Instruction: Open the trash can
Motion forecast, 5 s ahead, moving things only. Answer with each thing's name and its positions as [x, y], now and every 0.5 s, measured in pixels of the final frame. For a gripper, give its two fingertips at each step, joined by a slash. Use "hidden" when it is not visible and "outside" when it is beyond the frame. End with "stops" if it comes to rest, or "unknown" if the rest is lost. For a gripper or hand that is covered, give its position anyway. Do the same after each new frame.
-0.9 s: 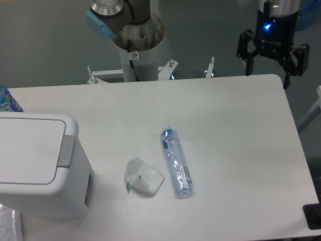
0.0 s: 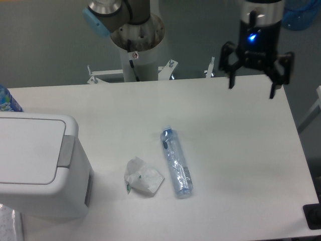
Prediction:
gripper: [271, 97]/[233, 88] [229, 119]/[189, 112] [176, 143]/[134, 141] [140, 155]/[99, 155] [124, 160]/[83, 159] [116, 160]/[76, 158] [115, 160]/[75, 158] [114, 159]/[74, 158] [111, 158]/[71, 156] stops

